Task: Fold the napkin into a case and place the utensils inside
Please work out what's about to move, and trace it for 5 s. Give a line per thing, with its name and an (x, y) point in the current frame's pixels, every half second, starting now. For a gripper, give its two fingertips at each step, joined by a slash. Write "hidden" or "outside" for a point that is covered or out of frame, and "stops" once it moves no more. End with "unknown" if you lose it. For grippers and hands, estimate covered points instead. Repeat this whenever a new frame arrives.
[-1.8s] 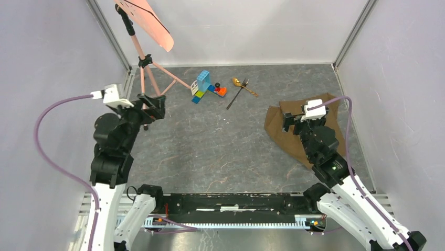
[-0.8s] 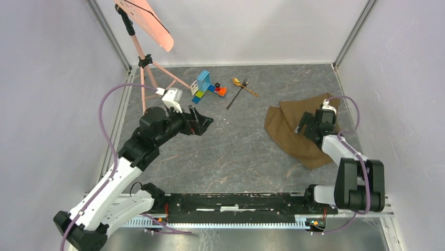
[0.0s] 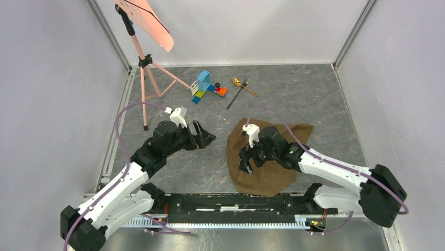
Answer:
brown cloth napkin: (265, 155) (264, 155) (258, 139) (261, 136) (265, 133) (266, 131) stops
robot's left gripper: (200, 138)/(215, 136) (214, 146)/(228, 144) (221, 147)/(236, 145) (231, 123)/(246, 120) (237, 134)/(252, 133) (239, 145)/(255, 147) (234, 140)/(250, 142) (231, 141)/(247, 143) (228, 141)/(245, 142) (226, 141)/(242, 142) (224, 141)/(240, 142)
robot's right gripper: (239, 167)/(251, 156) (277, 150)/(295, 151) (266, 114)/(281, 110) (263, 135)/(278, 132) (267, 138)/(282, 137) (266, 120)/(281, 119) (290, 137)/(307, 143) (295, 151)/(304, 163) (292, 146)/(300, 158) (286, 135)/(295, 147) (287, 140)/(296, 151)

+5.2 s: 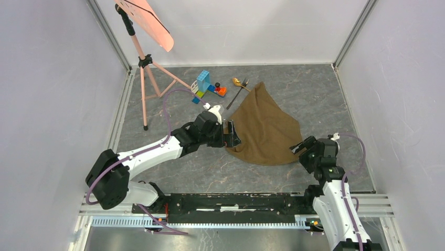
brown cloth napkin: (264, 130) (264, 130) (264, 130) (264, 130) (264, 126) (264, 118) (265, 119) (267, 133) (269, 147) (271, 156) (273, 154)
robot's left gripper: (224, 141)/(240, 142) (217, 141)/(233, 138) (213, 142)/(223, 138) (215, 143)/(227, 138) (220, 139)/(222, 138) (216, 127)/(216, 127) (186, 80)/(186, 80) (228, 64)/(228, 64) (237, 90)/(255, 91) (222, 120)/(239, 123) (222, 126)/(239, 128)
robot's right gripper: (291, 148)/(300, 160) (300, 152)/(303, 156) (302, 152)/(302, 152) (303, 149)/(303, 149) (302, 149)/(302, 149) (309, 125)/(309, 125) (349, 114)/(349, 114) (339, 108)/(339, 108) (330, 115)/(347, 123) (252, 114)/(266, 114) (264, 106)/(278, 110)

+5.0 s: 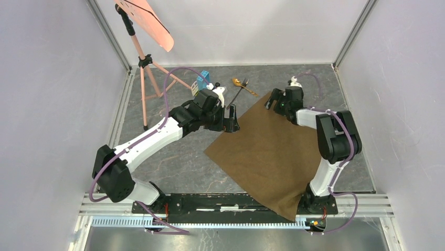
brown cloth napkin: (273, 154) (281, 139) (283, 136) (283, 136) (286, 123) (286, 121) stops
robot's left gripper: (222, 126)/(239, 128) (223, 125)/(240, 127) (226, 127)/(242, 129) (224, 128)/(240, 131) (222, 127)/(239, 129) (223, 128)/(239, 130) (224, 128)/(239, 134) (223, 132)/(239, 138) (222, 133)/(238, 140) (222, 133)/(238, 139) (219, 132)/(236, 137)
robot's right gripper: (267, 104)/(281, 110) (274, 88)/(287, 94) (268, 94)/(284, 95) (287, 125)/(304, 129) (285, 112)/(302, 112) (291, 107)/(310, 108) (309, 168)/(315, 174) (306, 176)/(311, 181) (309, 172)/(315, 179) (310, 174)/(314, 178) (311, 173)/(311, 173)

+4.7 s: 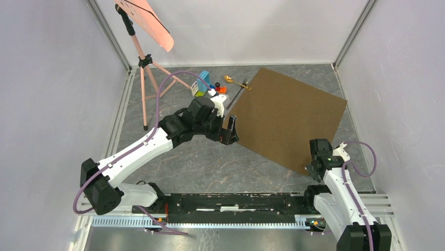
brown cloth napkin: (286, 120) (286, 118) (286, 117) (286, 116) (286, 116) (287, 114) (279, 124) (268, 128) (263, 127) (269, 123) (269, 127)
robot's left gripper: (221, 132)/(238, 139) (215, 139)/(233, 138) (215, 142)/(224, 137) (213, 138)/(224, 132) (218, 135)/(223, 132) (221, 133)/(221, 133) (215, 108)/(215, 108) (188, 68)/(188, 68) (221, 55)/(221, 55) (233, 70)/(233, 70) (229, 87)/(229, 87)
robot's right gripper: (312, 174)/(312, 174) (314, 168)/(314, 168) (318, 162)/(318, 162) (319, 162)/(319, 162) (319, 162)/(319, 162) (326, 154)/(326, 154) (342, 139)/(342, 139) (358, 123)/(358, 123) (337, 97)/(337, 97) (332, 94)/(332, 94) (321, 108)/(321, 108)

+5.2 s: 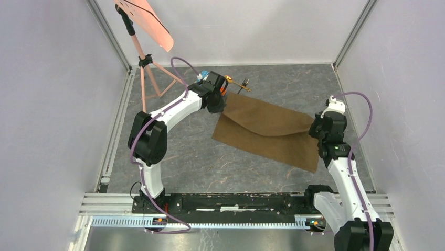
brown cloth napkin: (268, 131) (268, 134) (268, 135) (268, 135) (268, 135) (268, 135) (268, 135) (268, 135) (268, 136) (267, 137) (265, 142)
robot's left gripper: (222, 110)/(222, 110) (215, 131)/(215, 131) (212, 134)/(212, 134) (212, 138)/(212, 138) (211, 139)/(211, 139) (212, 136)/(212, 136) (212, 138)/(212, 138) (212, 139)/(212, 139) (212, 132)/(227, 129) (222, 136)/(236, 133) (217, 152)/(233, 149)
robot's right gripper: (314, 125)/(314, 125) (309, 149)/(309, 149) (312, 155)/(312, 155) (313, 161)/(313, 161) (312, 163)/(312, 163) (312, 164)/(312, 164) (312, 166)/(312, 166) (311, 167)/(312, 168) (297, 137)/(313, 143) (285, 141)/(299, 145) (291, 144)/(308, 149)

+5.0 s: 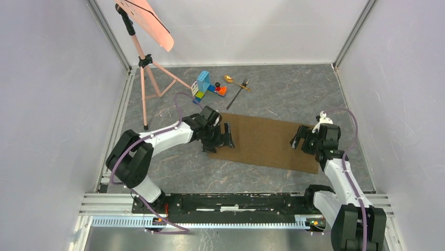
robot's left gripper: (217, 151)/(233, 147) (229, 117)/(244, 111) (222, 117)/(236, 110) (224, 111)/(238, 104) (216, 114)/(231, 108) (223, 115)/(238, 109) (218, 116)/(233, 109) (218, 118)/(233, 112) (242, 106)/(259, 106) (247, 114)/(263, 114) (247, 114)/(263, 114)
robot's right gripper: (291, 142)/(308, 147) (294, 120)/(307, 127) (303, 123)/(316, 131) (293, 120)/(305, 127) (298, 118)/(312, 124) (274, 115)/(283, 121) (293, 116)/(302, 123) (308, 115)/(324, 121) (306, 137)/(321, 140) (309, 144)/(320, 145) (310, 142)/(318, 143)

